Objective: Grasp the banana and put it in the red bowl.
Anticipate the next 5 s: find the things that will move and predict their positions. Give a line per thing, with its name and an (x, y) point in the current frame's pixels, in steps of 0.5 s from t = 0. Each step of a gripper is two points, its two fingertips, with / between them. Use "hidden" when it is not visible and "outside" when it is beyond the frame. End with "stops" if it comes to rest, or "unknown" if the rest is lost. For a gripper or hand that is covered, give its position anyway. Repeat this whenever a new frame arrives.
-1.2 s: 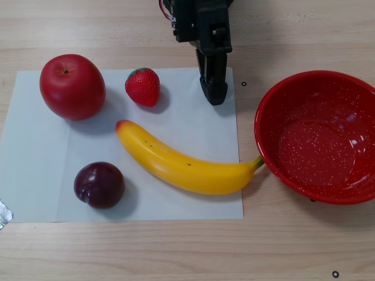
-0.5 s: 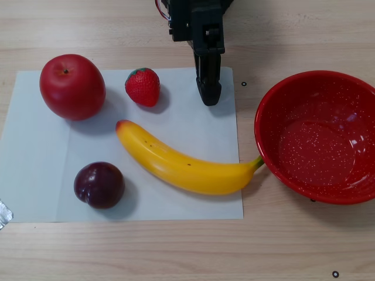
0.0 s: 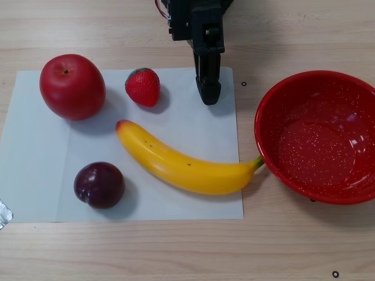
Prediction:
yellow banana: (183, 167) (183, 167) (183, 167) (183, 167) (183, 167) (183, 167) (183, 167) (182, 167) (178, 165) (175, 155) (176, 126)
black robot gripper: (210, 103)/(209, 100) (206, 88)/(205, 84) (195, 83)/(195, 79) (185, 102)/(189, 88) (180, 144)/(190, 104) (176, 188)/(192, 121) (175, 207)/(189, 140) (179, 210)/(191, 150) (179, 201)/(189, 156) (177, 190)/(188, 146) (178, 158)/(188, 115)

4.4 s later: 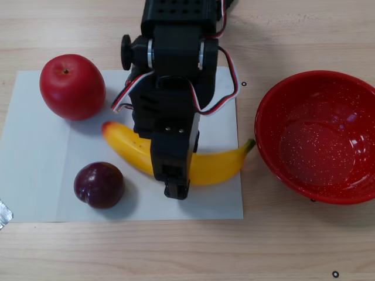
yellow banana: (175, 161) (175, 132) (176, 102) (238, 85) (322, 86) (324, 129) (326, 145) (324, 136) (325, 138) stops
black robot gripper: (176, 197)/(187, 152) (178, 165)/(188, 121) (179, 132)/(188, 90) (253, 109)/(245, 70) (352, 99)/(319, 65) (363, 120)/(315, 86) (344, 115)/(310, 92) (300, 81)/(291, 73) (246, 67)/(243, 63) (214, 96)/(213, 91) (211, 119)/(210, 113)

